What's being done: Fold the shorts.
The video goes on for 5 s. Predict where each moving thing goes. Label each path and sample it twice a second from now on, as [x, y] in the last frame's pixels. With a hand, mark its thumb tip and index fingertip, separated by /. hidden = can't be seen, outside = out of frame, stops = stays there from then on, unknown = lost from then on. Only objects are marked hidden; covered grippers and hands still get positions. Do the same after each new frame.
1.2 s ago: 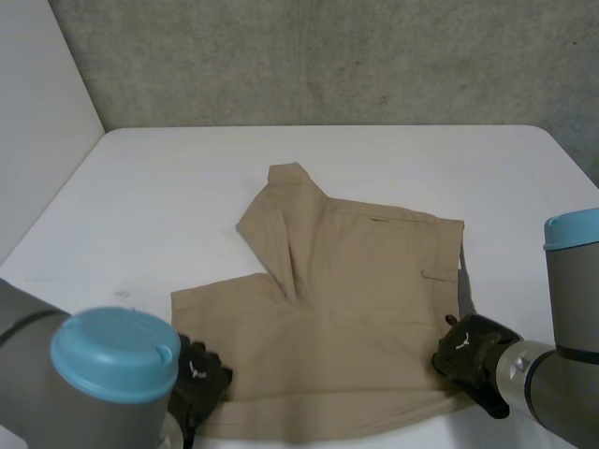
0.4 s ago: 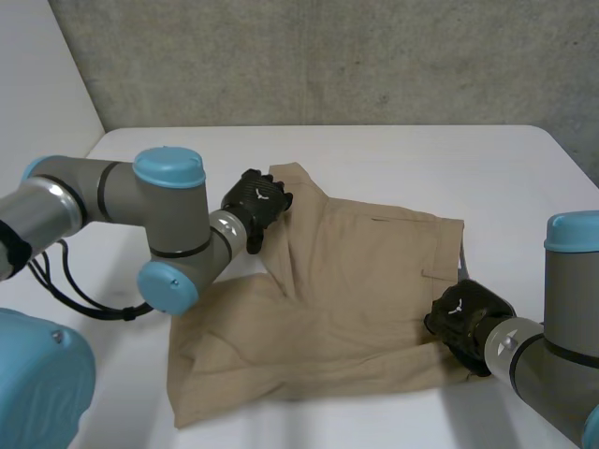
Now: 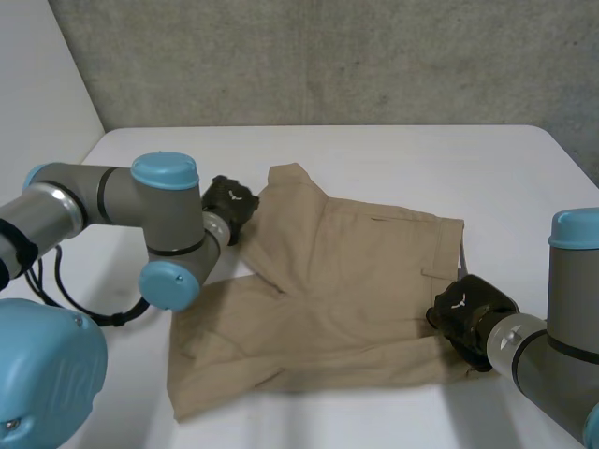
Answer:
khaki shorts: [325, 299] [323, 299] [321, 299] [314, 299] [307, 299] [305, 302] [331, 294] [352, 268] [352, 271] [385, 277] [392, 282]
left robot hand: [245, 224]/[257, 202] [224, 288]/[240, 240] [203, 351]/[222, 278] [168, 334]/[185, 282] [133, 317]/[149, 287] [127, 299]/[142, 282] [220, 250]/[234, 227] [260, 185]/[273, 141] [244, 234]/[260, 146] [231, 285]/[247, 194] [220, 281]/[234, 186]
right robot hand: [447, 341]/[431, 320] [446, 326]/[427, 303] [444, 310]/[424, 286] [472, 303]/[447, 275] [501, 296]/[470, 264] [517, 293]/[483, 260] [483, 270]/[460, 247] [469, 222]/[454, 179] [473, 287]/[455, 214] [520, 301]/[512, 263] [413, 263]/[394, 242]

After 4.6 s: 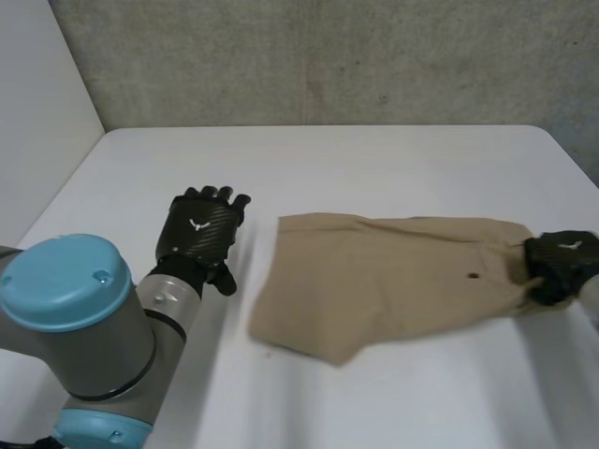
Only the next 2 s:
khaki shorts: [393, 279] [392, 283] [381, 291] [371, 298] [366, 301]
left robot hand: [229, 289]/[245, 198] [217, 279]/[231, 182] [288, 284]/[303, 194] [339, 297]/[353, 213] [315, 331]/[326, 253]
right robot hand: [532, 296]/[527, 267] [384, 254]/[360, 236] [409, 268]/[386, 218] [425, 288]/[402, 213] [409, 320]/[380, 254]

